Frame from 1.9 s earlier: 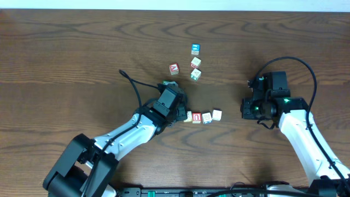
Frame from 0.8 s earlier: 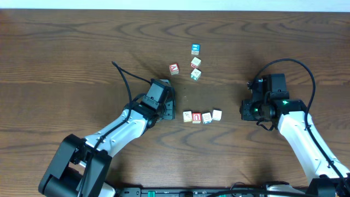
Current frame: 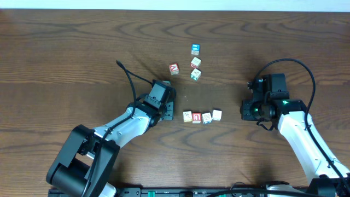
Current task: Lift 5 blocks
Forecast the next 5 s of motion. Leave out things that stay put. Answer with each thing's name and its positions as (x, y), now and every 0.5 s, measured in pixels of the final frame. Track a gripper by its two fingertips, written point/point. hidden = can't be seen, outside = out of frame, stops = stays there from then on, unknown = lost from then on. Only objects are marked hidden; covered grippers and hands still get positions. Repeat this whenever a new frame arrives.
robot's left gripper: (159, 107)/(170, 108) (161, 103)/(172, 104) (162, 104)/(169, 105) (165, 112)/(173, 113) (167, 114)/(175, 113) (171, 112)/(179, 112) (173, 114)/(181, 114) (173, 114)/(183, 114) (171, 106)/(182, 106) (153, 106)/(166, 108) (158, 116)/(159, 116)
robot's right gripper: (241, 110)/(246, 110) (241, 110)/(247, 110) (241, 110)/(247, 110) (241, 109)/(247, 110) (241, 110)/(247, 110) (241, 110)/(247, 110) (241, 110)/(247, 110) (241, 110)/(247, 110) (243, 109)/(243, 109) (228, 114)/(228, 114) (229, 115)/(229, 115)

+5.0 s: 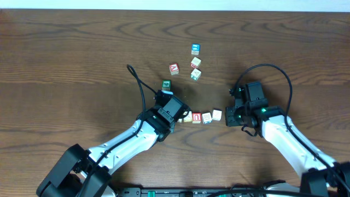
robot's left gripper: (158, 116)/(159, 116) (158, 110)/(159, 110) (162, 114)/(163, 114) (164, 114)/(164, 114) (165, 115)/(166, 115) (166, 115)/(167, 115) (164, 114)/(165, 114) (161, 108)/(162, 108) (165, 93)/(166, 93) (176, 92)/(176, 92) (183, 101)/(183, 101)
robot's right gripper: (229, 115)/(229, 115) (227, 115)/(227, 115) (222, 114)/(222, 114) (218, 113)/(218, 113) (216, 118)/(216, 118) (216, 118)/(216, 118) (225, 121)/(225, 121) (229, 107)/(229, 107) (232, 100)/(232, 100) stops

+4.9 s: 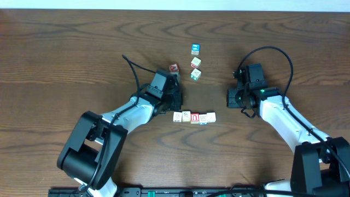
robot's left gripper: (180, 100)/(181, 100) (184, 105)/(185, 105) (182, 108)/(183, 108) (182, 109)/(183, 109) (175, 98)/(176, 98) (151, 105)/(151, 105) (155, 116)/(156, 116) (169, 117)/(170, 117) stops
robot's right gripper: (233, 98)/(233, 98) (232, 97)/(232, 97) (232, 97)/(232, 97) (232, 97)/(232, 97) (232, 97)/(232, 97) (233, 106)/(233, 106) (223, 113)/(223, 113) (219, 115)/(219, 115) (215, 116)/(215, 116) stops

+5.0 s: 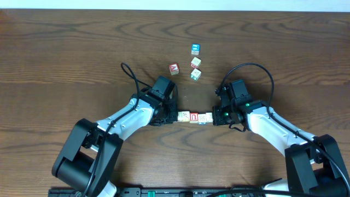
robot's left gripper: (172, 119)/(172, 118) (171, 118)/(172, 118) (172, 118)/(173, 118) (173, 118)/(174, 118) (173, 118)/(174, 118) (173, 118)/(174, 118) (173, 118)/(174, 118) (174, 119)/(175, 119) (167, 124)/(169, 124) (161, 123)/(162, 123) (161, 123)/(162, 123)
robot's right gripper: (213, 116)/(213, 116) (213, 115)/(213, 115) (214, 117)/(214, 117) (216, 118)/(216, 118) (215, 118)/(215, 118) (215, 117)/(215, 117) (215, 117)/(215, 117) (217, 118)/(217, 118) (219, 118)/(221, 118) (227, 125)/(227, 125) (217, 138)/(217, 138)

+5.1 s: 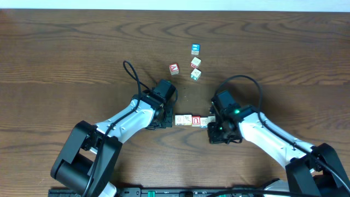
robot's left gripper: (161, 123)/(162, 123) (161, 123)/(162, 123) (161, 123)/(162, 123) (161, 123)/(162, 123) (161, 123)/(162, 123) (161, 123)/(162, 123) (165, 118)/(166, 118) (168, 119)/(169, 119) stops
robot's right gripper: (213, 138)/(213, 138) (209, 132)/(209, 132) (208, 130)/(208, 130) (207, 129)/(207, 129) (207, 129)/(207, 129) (204, 131)/(204, 131) (205, 129)/(205, 129) (205, 129)/(205, 129) (205, 128)/(205, 128) (205, 128)/(205, 128) (202, 130)/(202, 130)

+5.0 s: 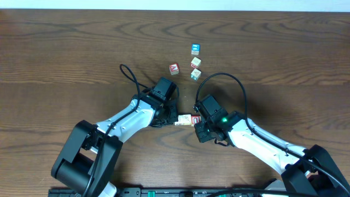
robot's right gripper: (202, 130)/(202, 130) (202, 129)/(202, 129) (199, 128)/(199, 128) (198, 128)/(198, 128) (197, 127)/(197, 127) (200, 130)/(200, 130) (202, 131)/(202, 131) (202, 129)/(202, 129) (201, 128)/(201, 128) (204, 133)/(204, 133) (215, 134)/(215, 134)

